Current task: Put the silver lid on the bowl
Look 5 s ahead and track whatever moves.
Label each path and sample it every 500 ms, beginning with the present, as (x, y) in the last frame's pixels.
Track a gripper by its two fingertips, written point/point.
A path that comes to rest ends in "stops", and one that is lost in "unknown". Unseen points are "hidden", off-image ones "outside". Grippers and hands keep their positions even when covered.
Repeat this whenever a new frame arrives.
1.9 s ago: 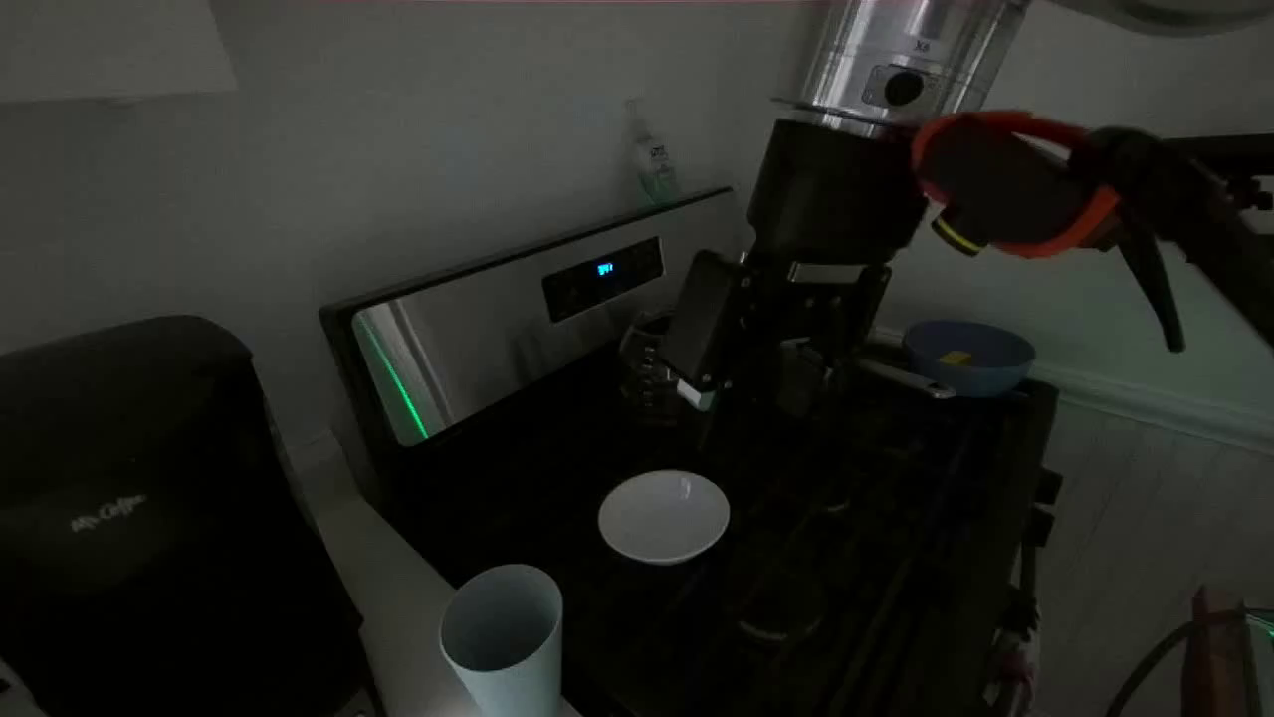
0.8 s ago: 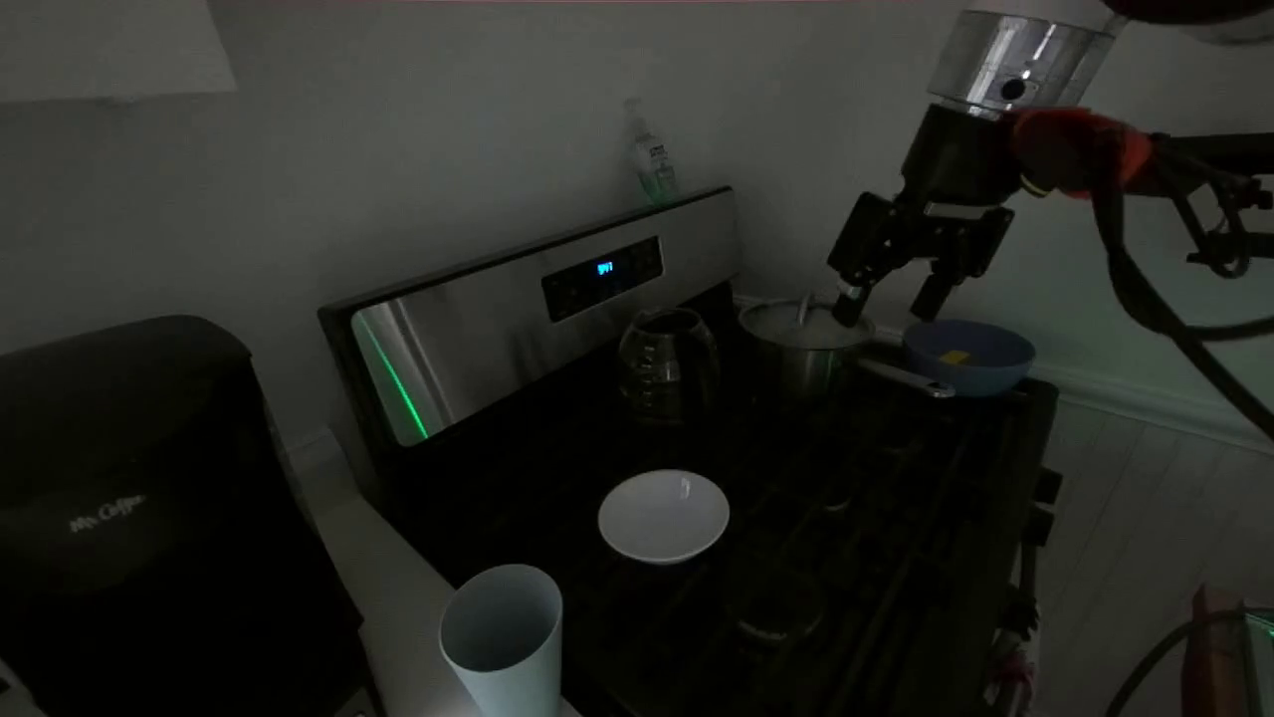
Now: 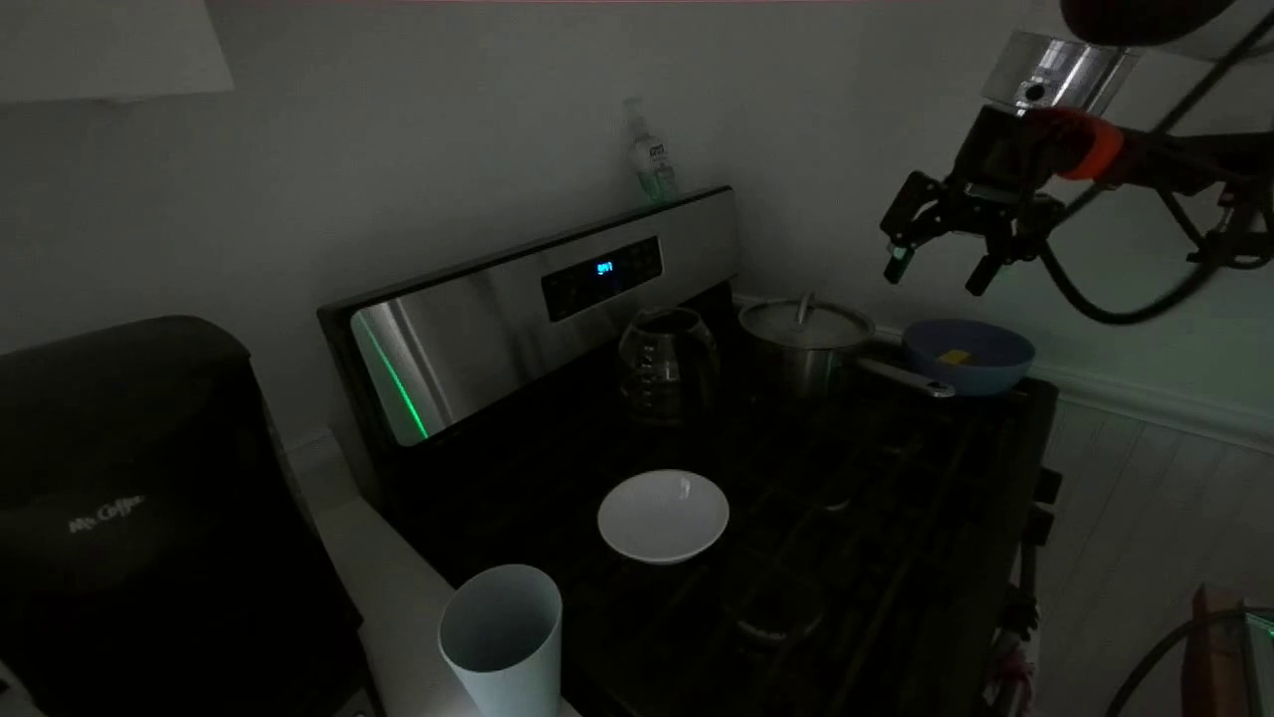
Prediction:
silver lid: (806, 323) (806, 323) (806, 323) (806, 323) (806, 323) (806, 323) (806, 323) (807, 324) (809, 322) (818, 303) (828, 284)
gripper: (968, 295)/(891, 284) (946, 267)/(874, 247) (929, 266)/(860, 245) (875, 280)/(812, 260) (860, 299)/(799, 285) (847, 291)/(787, 278) (840, 292)/(781, 282) (836, 310)/(788, 302) (819, 312)/(803, 310) (815, 307)/(805, 305) (831, 269)/(821, 267)

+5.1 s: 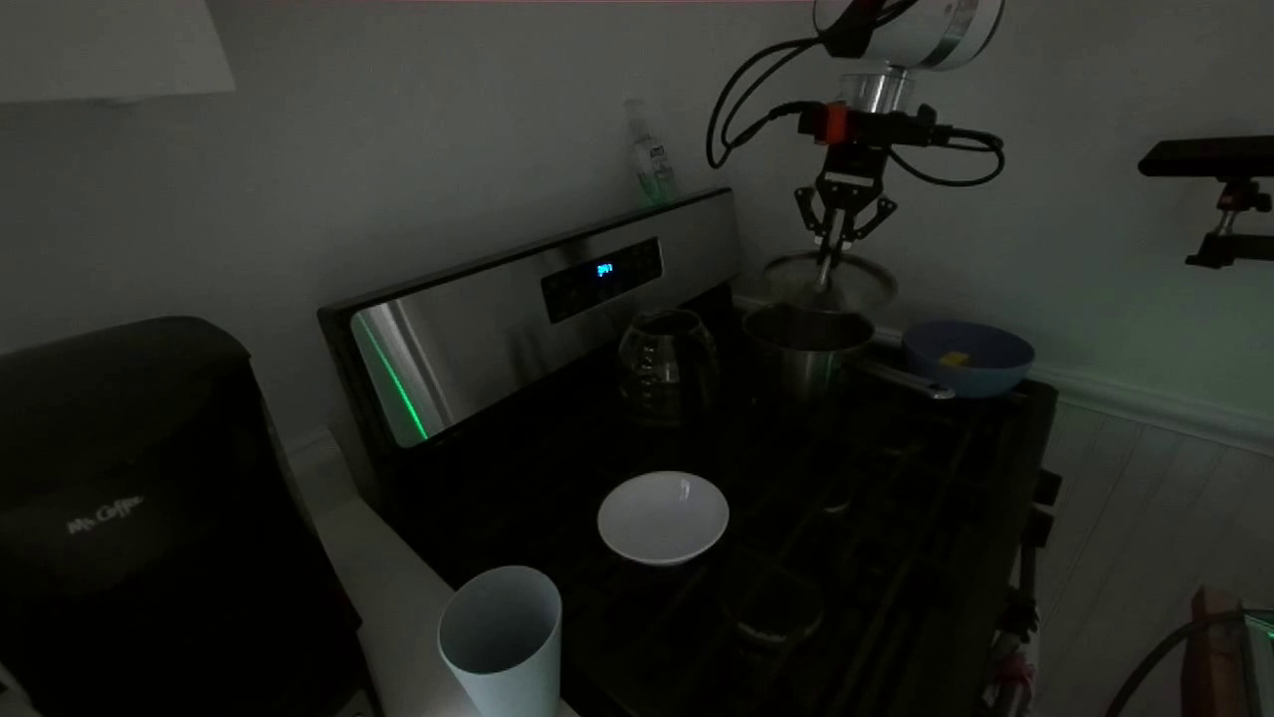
silver lid: (830, 281) (857, 299) (890, 322) (933, 341) (969, 345) stops
gripper: (833, 267)/(823, 265) (866, 293)/(855, 290) (914, 319)/(902, 316) (930, 324)/(918, 321) (1004, 328)/(992, 329) (998, 327)/(989, 328) (989, 316)/(982, 318) (1011, 315)/(1005, 318) (992, 317)/(985, 320) (995, 317)/(983, 323) (999, 308)/(961, 324)

